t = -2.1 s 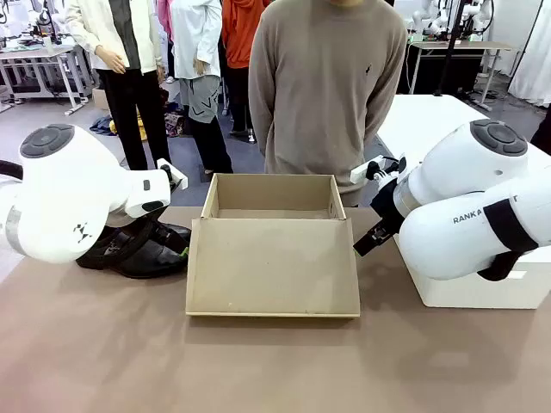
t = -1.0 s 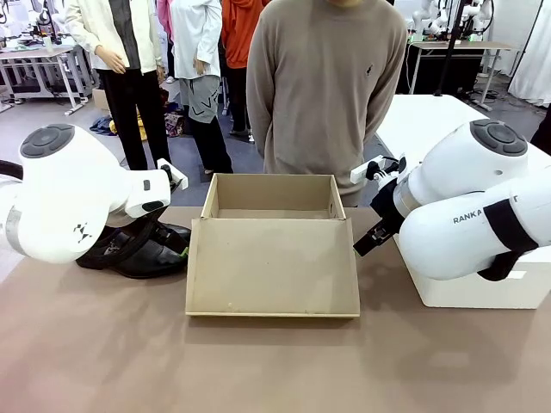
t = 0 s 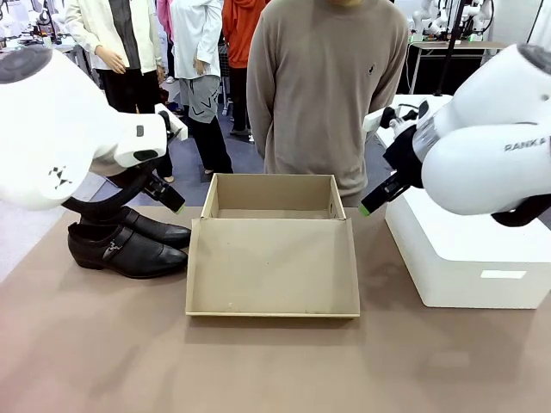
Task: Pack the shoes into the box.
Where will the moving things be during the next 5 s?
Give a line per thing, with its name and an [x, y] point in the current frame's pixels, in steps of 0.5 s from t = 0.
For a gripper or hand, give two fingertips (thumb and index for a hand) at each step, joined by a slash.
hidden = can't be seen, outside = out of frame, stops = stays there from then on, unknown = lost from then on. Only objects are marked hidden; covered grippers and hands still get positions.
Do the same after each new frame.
white tissue paper: [479, 220] [479, 220] [479, 220] [479, 220] [479, 220] [479, 220] [476, 193] [456, 138] [403, 96] [317, 69] [295, 51]
hand on the left: outside outside outside outside outside outside outside [326, 121]/[332, 128] [340, 54]/[351, 59] [299, 9]/[294, 20] [269, 2]/[271, 10]
hand on the right: outside outside [362, 203]/[368, 210] [364, 205]/[369, 213] [386, 169]/[396, 173] [471, 219]/[509, 205] [480, 154]/[489, 148] [458, 76]/[465, 68] outside outside outside
robot's left gripper: [178, 209]/[149, 188] [179, 193]/[151, 170] [172, 178]/[154, 150] [152, 172]/[146, 144] [139, 168]/[135, 140] [142, 167]/[137, 140] [141, 168]/[136, 140] [127, 163]/[125, 134] [93, 151]/[105, 125] [74, 146]/[92, 121] [76, 145]/[94, 121]
robot's right gripper: [393, 193]/[364, 210] [399, 175]/[371, 194] [401, 150]/[381, 170] [401, 148]/[395, 172] [403, 153]/[400, 175] stops

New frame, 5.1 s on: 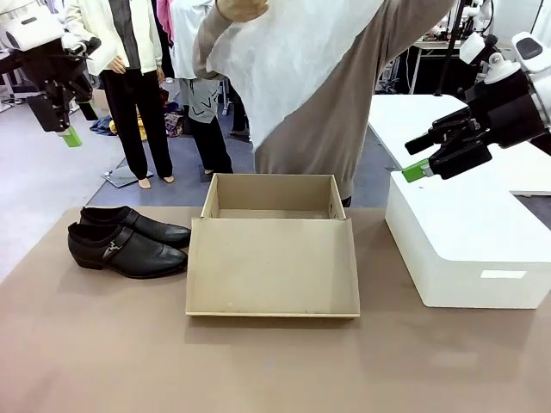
white tissue paper: [291, 47] [276, 137] [268, 193] [264, 227] [264, 251] [274, 239] [273, 237] [273, 241] [274, 245] stops
hand on the left: [263, 1]/[267, 8] [235, 115]/[229, 124] [221, 177]/[209, 186] [217, 204]/[203, 212] [216, 226]/[198, 234] [231, 232]/[212, 244] [266, 242]/[253, 269] [269, 245]/[257, 274] [268, 231]/[258, 256] [258, 182]/[251, 191] [254, 182]/[249, 191]
hand on the right: outside [259, 232]/[281, 238] [271, 224]/[293, 230] [292, 210]/[313, 215] [310, 197]/[329, 201] [316, 191]/[324, 191] [313, 192]/[319, 194] [287, 205]/[294, 212] [266, 215]/[273, 224] [268, 210]/[275, 214] [275, 201]/[282, 206]
robot's left gripper: [76, 145]/[94, 120] [76, 145]/[94, 121] [87, 158]/[104, 135] [89, 173]/[104, 150] [90, 182]/[104, 159] [90, 182]/[105, 160] [97, 194]/[110, 174] [103, 197]/[114, 178] [105, 204]/[116, 186] [105, 210]/[115, 192] [104, 214]/[115, 196]

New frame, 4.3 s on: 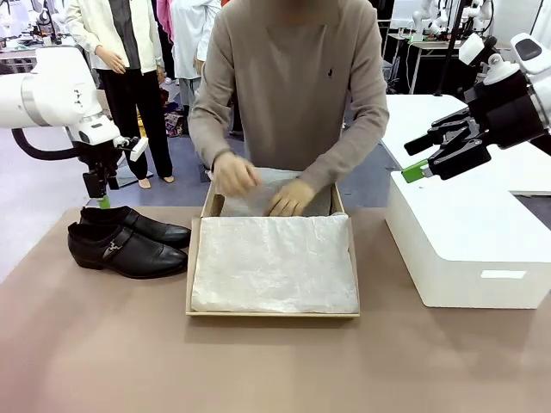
black leather shoe: [133, 228] [133, 228] [133, 228] [133, 228] [133, 228] [133, 228] [131, 229] [128, 221] [124, 195] [132, 175] [150, 165]
hand on the left: [259, 182]/[251, 191] [255, 182]/[250, 191] [252, 182]/[248, 191] [246, 182]/[244, 191] [281, 128]/[274, 138] [273, 173]/[263, 178] [271, 176]/[265, 183] outside outside outside outside
hand on the right: [265, 213]/[272, 217] [272, 204]/[279, 209] [279, 196]/[286, 201] [286, 188]/[293, 194] [300, 166]/[306, 174] [363, 194]/[370, 200] [366, 201]/[371, 206] outside outside outside outside
robot's left gripper: [105, 208]/[116, 190] [104, 213]/[115, 195] [106, 216]/[116, 199] [108, 224]/[118, 207] [108, 229]/[119, 212] [111, 229]/[116, 221] [111, 225]/[112, 224] [110, 220]/[111, 219] [106, 187]/[106, 186] [104, 159]/[105, 159] [124, 156]/[125, 155]

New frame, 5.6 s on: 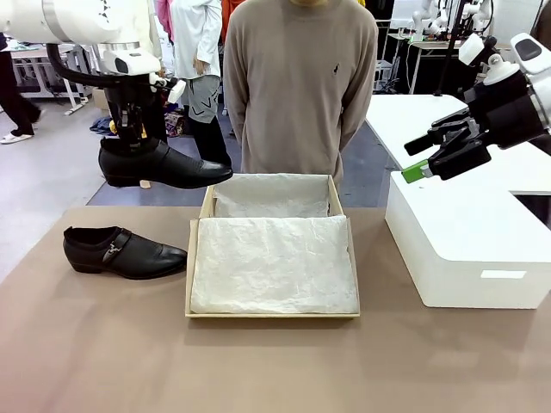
black leather shoe: [160, 164] [169, 166] [206, 168] [234, 172] [247, 177] [259, 182] [263, 185] [267, 189] [268, 193] [269, 195] [269, 199]
robot's left gripper: [138, 157]/[139, 157] [142, 160]/[142, 159] [186, 160]/[187, 160] [223, 166]/[223, 165] [234, 172]/[234, 171] [235, 173]/[235, 172] [239, 176]/[239, 175] [246, 179]/[246, 178] [246, 184]/[246, 183] [247, 186]/[247, 185] [247, 190]/[247, 190]

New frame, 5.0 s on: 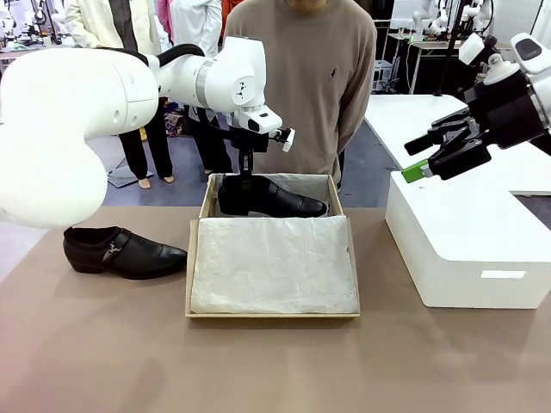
black leather shoe: [269, 199] [262, 213] [262, 213] [262, 213] [262, 213] [262, 213] [262, 213] [262, 213] [262, 207] [264, 197] [266, 197]
hand on the left: outside outside outside outside outside outside outside [252, 166]/[249, 176] [239, 196]/[239, 207] [242, 181]/[240, 195] [243, 183]/[232, 200]
hand on the right: outside outside outside outside [343, 206]/[349, 213] [358, 207]/[365, 214] [341, 179]/[348, 186] [296, 165]/[299, 178] [276, 195]/[277, 216] [282, 190]/[279, 211] [289, 189]/[287, 201]
robot's left gripper: [247, 190]/[247, 190] [245, 191]/[245, 184] [239, 178]/[239, 163] [234, 176]/[234, 160] [237, 176]/[236, 160] [236, 174]/[236, 159] [209, 158]/[213, 141] [151, 182]/[163, 161] [137, 190]/[150, 168] stops

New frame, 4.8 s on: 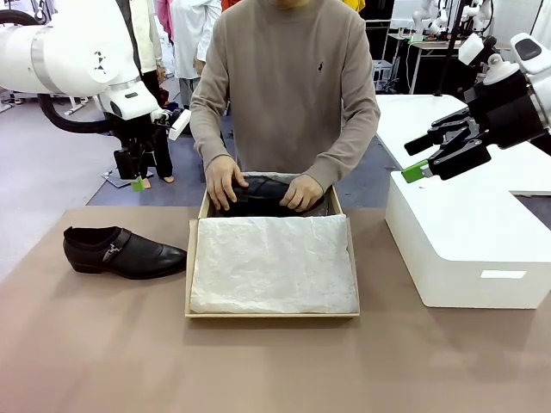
white tissue paper: [274, 248] [274, 248] [274, 248] [274, 248] [273, 234] [274, 252] stops
hand on the left: [247, 185]/[236, 200] [236, 181]/[226, 200] [225, 177]/[215, 199] [214, 173]/[205, 198] [224, 161]/[229, 158] [238, 191]/[242, 214] [257, 211]/[243, 219] [258, 210]/[248, 218] [260, 209]/[253, 217] [272, 159]/[269, 168] [270, 151]/[267, 160]
hand on the right: [286, 191]/[281, 204] [293, 185]/[295, 196] [301, 180]/[310, 188] [308, 174]/[325, 181] [316, 157]/[319, 163] [307, 182]/[309, 213] [284, 200]/[293, 217] [281, 199]/[286, 216] [278, 197]/[279, 215] [326, 159]/[324, 174] [363, 169]/[365, 177]
robot's left gripper: [139, 189]/[152, 167] [122, 190]/[134, 168] [85, 206]/[100, 184] [83, 222]/[99, 199] [84, 221]/[100, 198] [86, 225]/[101, 204] [88, 228]/[99, 209] [91, 236]/[102, 218] [93, 237]/[104, 219] [93, 242]/[105, 225] [96, 248]/[108, 230]

